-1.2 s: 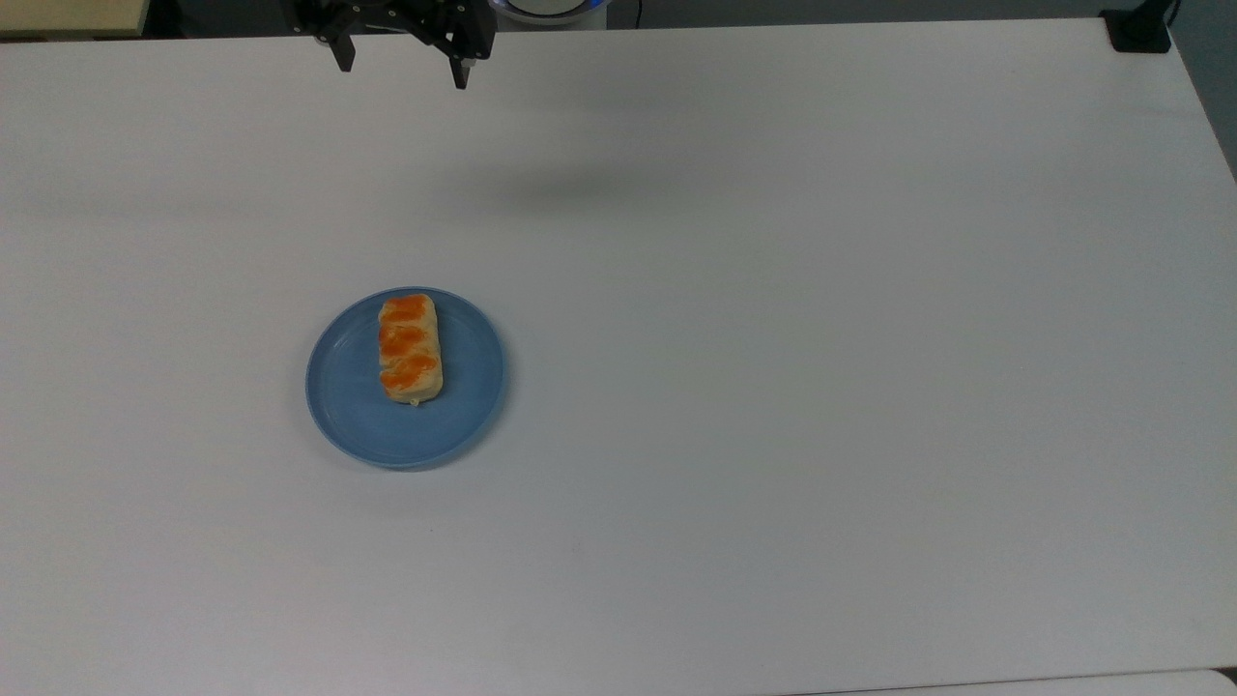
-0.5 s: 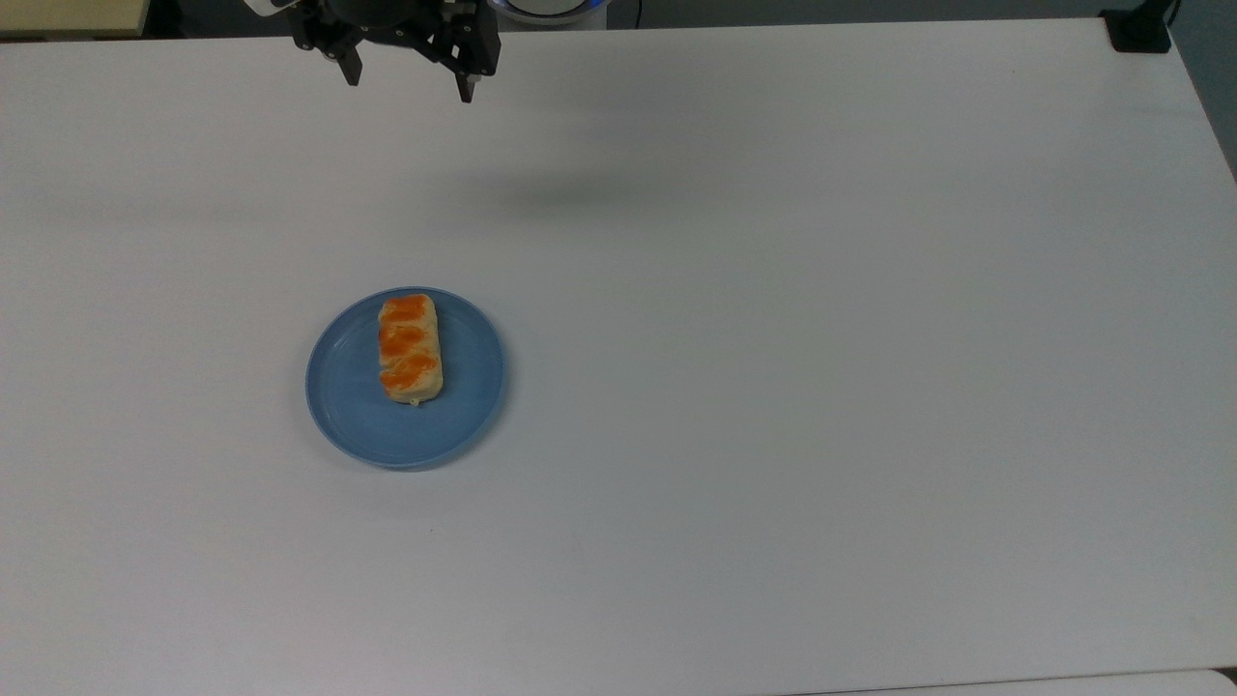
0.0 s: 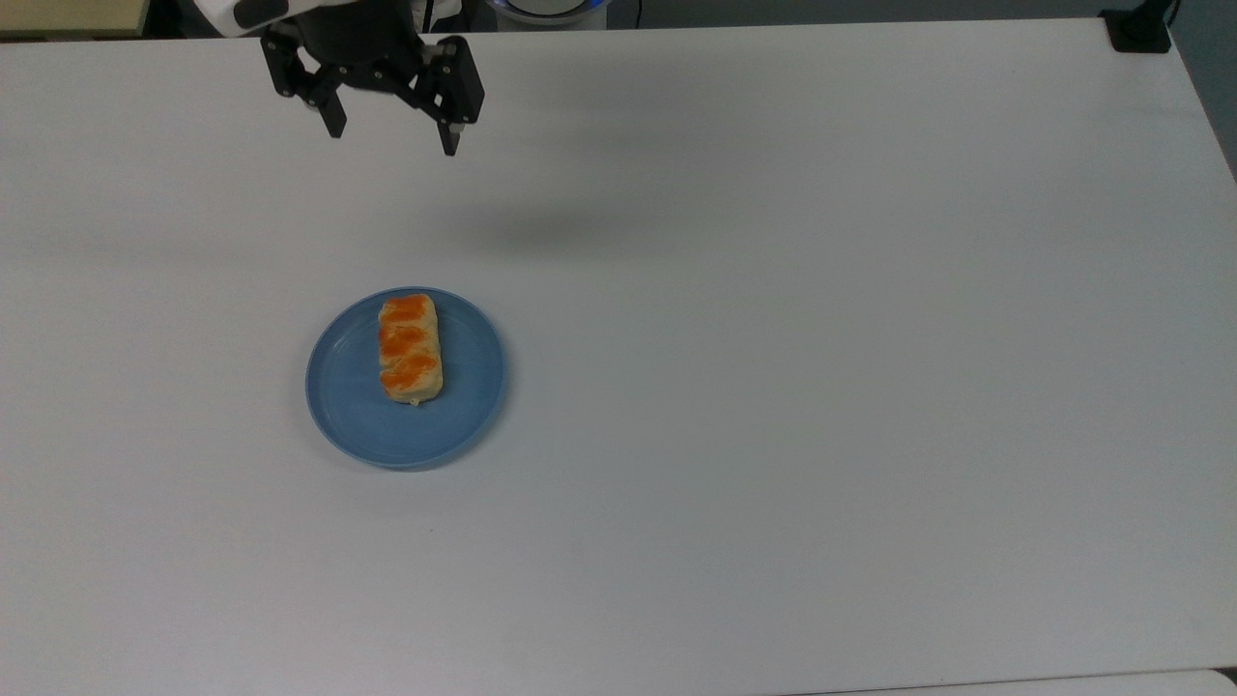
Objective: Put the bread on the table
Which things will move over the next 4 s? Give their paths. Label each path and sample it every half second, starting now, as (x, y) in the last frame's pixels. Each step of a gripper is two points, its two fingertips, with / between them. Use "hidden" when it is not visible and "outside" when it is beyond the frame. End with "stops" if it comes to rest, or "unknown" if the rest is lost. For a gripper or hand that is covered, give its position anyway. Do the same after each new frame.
golden bread roll: (410, 348) (410, 348) (408, 349) (399, 348) (391, 282) (359, 178) (367, 189) stops
gripper: (345, 131)/(446, 145) (314, 259)/(407, 280) (351, 353)/(435, 369) (386, 368)/(413, 372) (384, 298)/(396, 299) (357, 195)/(368, 194) (351, 203)/(379, 204) (310, 181)/(391, 185) (352, 65)/(456, 62)

